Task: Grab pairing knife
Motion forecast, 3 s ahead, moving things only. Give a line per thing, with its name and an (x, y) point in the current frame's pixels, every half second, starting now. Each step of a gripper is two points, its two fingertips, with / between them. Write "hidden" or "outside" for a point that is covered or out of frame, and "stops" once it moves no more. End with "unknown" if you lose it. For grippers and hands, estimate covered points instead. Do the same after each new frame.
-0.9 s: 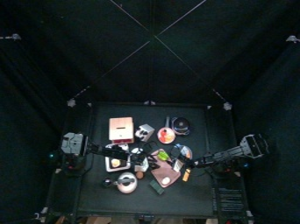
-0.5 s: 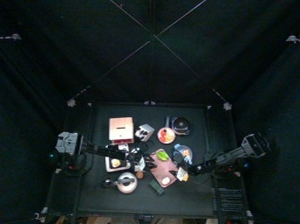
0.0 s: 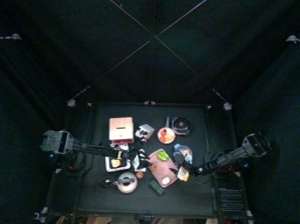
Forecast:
left gripper: (153, 165)/(150, 159) (144, 154)/(143, 151) (146, 149)/(145, 144) (147, 143)/(146, 138) (148, 139)/(148, 134) stops
right gripper: (169, 168)/(171, 167) (165, 158)/(167, 157) (164, 148)/(165, 146) (162, 138)/(163, 135) (161, 132)/(162, 129) stops

